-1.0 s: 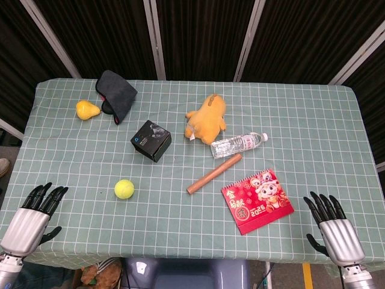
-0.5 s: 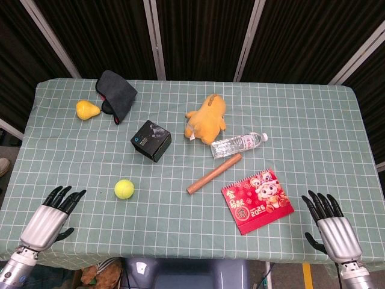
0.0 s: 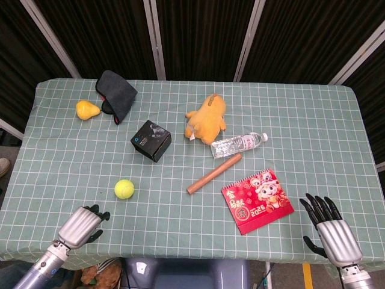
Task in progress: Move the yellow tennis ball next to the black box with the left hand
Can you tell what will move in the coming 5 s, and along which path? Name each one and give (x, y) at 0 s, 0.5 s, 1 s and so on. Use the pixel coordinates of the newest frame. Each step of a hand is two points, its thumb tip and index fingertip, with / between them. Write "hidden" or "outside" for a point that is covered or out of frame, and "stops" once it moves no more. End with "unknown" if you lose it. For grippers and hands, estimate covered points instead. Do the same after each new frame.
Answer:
yellow tennis ball: (124, 189) (124, 189) (124, 188) (125, 185) (127, 174) (129, 169) (131, 164) (136, 158) (143, 150) hidden hidden
left robot hand: (102, 231)/(108, 218) (108, 226)/(113, 217) (114, 216)/(119, 210) (118, 207)/(122, 202) (121, 200)/(126, 193) (124, 193)/(128, 186) (126, 186)/(129, 180) (131, 178)/(134, 173) (137, 172)/(143, 164) (139, 178)/(149, 161) (124, 200)/(140, 172)
right robot hand: (304, 237)/(300, 199) (309, 238)/(307, 199) (311, 238)/(309, 199) (311, 238)/(310, 199) (313, 238)/(312, 199) stops

